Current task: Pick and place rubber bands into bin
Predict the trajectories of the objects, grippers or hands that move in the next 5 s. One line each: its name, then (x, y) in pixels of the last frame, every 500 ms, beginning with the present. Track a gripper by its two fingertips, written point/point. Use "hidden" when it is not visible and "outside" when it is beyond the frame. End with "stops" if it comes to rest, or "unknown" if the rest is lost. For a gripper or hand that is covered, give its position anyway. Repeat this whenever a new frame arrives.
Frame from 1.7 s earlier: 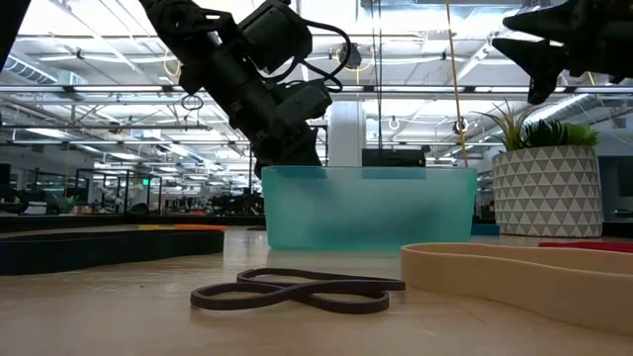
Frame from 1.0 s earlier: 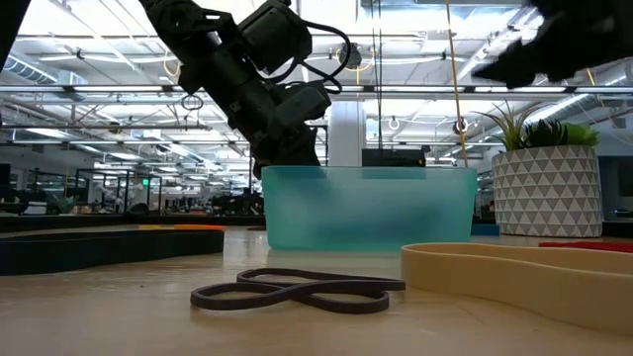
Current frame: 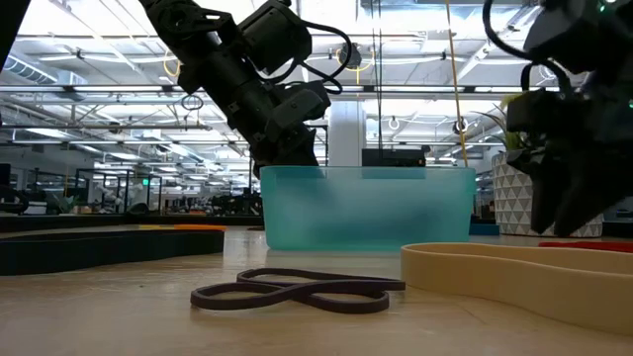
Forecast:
red rubber band: (599, 247) (599, 247) (599, 247) (582, 234) (451, 123) (401, 82) hidden hidden hidden hidden hidden
robot's left gripper: (326, 198)/(329, 197) (327, 198)/(329, 196) (334, 172)/(337, 170) (336, 140)/(338, 137) (331, 145)/(333, 142) (311, 160)/(313, 158) (302, 133)/(303, 130) stops
robot's right gripper: (550, 237)/(531, 234) (554, 256)/(541, 252) (549, 255)/(549, 255) (514, 206)/(514, 206) (452, 69)/(452, 69) (404, 25)/(404, 25) (374, 130)/(374, 130) (372, 185)/(372, 185) (372, 185)/(372, 185) (378, 180)/(375, 178) (436, 154)/(430, 154)

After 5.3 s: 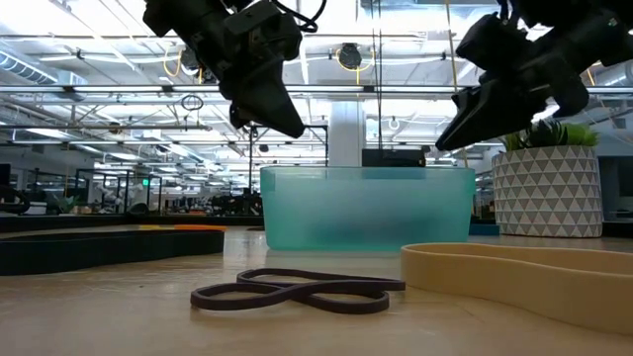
robot's left gripper: (300, 134)/(302, 130) (285, 142)/(285, 139) (267, 151)/(266, 148) (271, 153)/(270, 151) (270, 158)/(270, 149) (249, 168)/(243, 152) (228, 167)/(217, 160) (228, 173)/(221, 169) (215, 223)/(201, 224) (210, 242)/(196, 246) (210, 242)/(202, 245)

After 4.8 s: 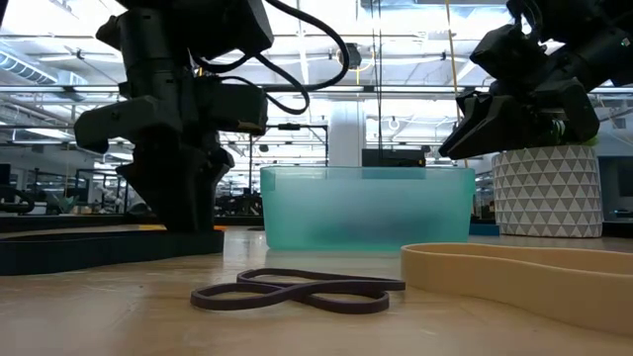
wide black rubber band: (101, 250) (101, 250) (173, 170) (245, 90) (310, 79) (341, 176) hidden hidden hidden hidden hidden
robot's left gripper: (211, 242)/(198, 246) (208, 243)/(207, 243) (214, 188)/(213, 188) (286, 44)/(286, 42) (328, 34)/(328, 34) (354, 127)/(355, 125) (353, 194)/(355, 193) (360, 190)/(362, 189) stops
robot's right gripper: (445, 157)/(438, 155) (445, 157)/(438, 155) (445, 156)/(438, 154) (443, 154)/(437, 152) (443, 154)/(437, 152) (444, 154)/(437, 152) (444, 154)/(437, 152) (443, 154)/(437, 152) (505, 177)/(491, 177) (629, 208)/(605, 211) outside

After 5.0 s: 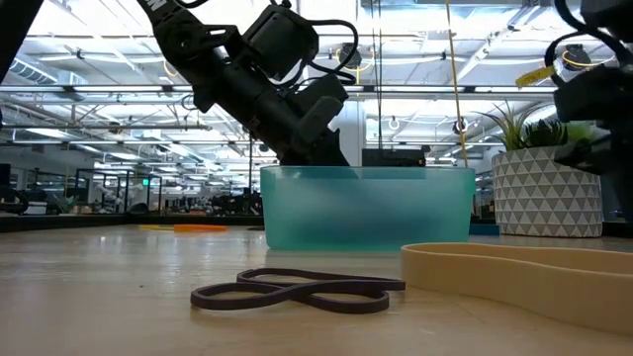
green rubber band: hidden hidden hidden hidden (615, 215) (479, 84) (421, 92) (397, 172) (395, 190) hidden hidden
robot's left gripper: (360, 190)/(362, 189) (360, 190)/(362, 189) (360, 190)/(362, 189) (360, 190)/(362, 189) (353, 155)/(355, 153) (340, 147)/(342, 145) (323, 128)/(325, 126) (304, 124)/(306, 122) (278, 114)/(279, 112) stops
robot's right gripper: outside outside outside outside (576, 201)/(576, 201) (448, 54)/(448, 54) (397, 85)/(397, 85) (384, 151)/(384, 151) (388, 168)/(387, 168) (394, 180)/(391, 179) (415, 160)/(404, 161)

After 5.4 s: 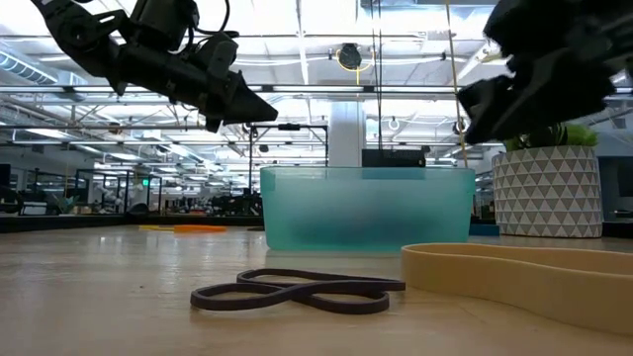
robot's right gripper: (486, 137)/(464, 142) (629, 156)/(572, 154) outside outside outside outside outside outside (526, 143)/(526, 143) (410, 62)/(410, 62) (379, 164)/(379, 164)

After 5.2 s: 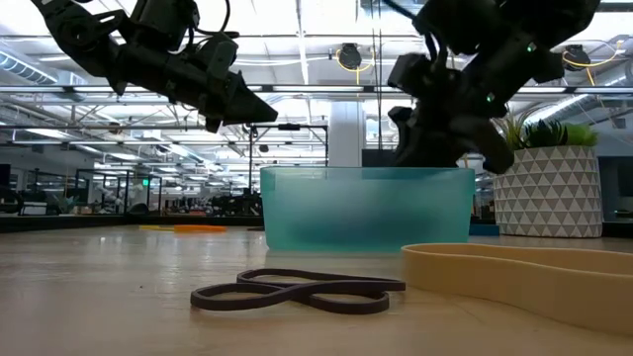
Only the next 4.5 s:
robot's right gripper: (379, 190)/(379, 190) (379, 193)/(378, 192) (380, 193)/(375, 188) (393, 153)/(378, 145) (429, 55)/(396, 60) (427, 47)/(391, 54) (453, 222)/(406, 214) (424, 247)/(395, 238) (436, 257)/(417, 252) (445, 254)/(426, 248)

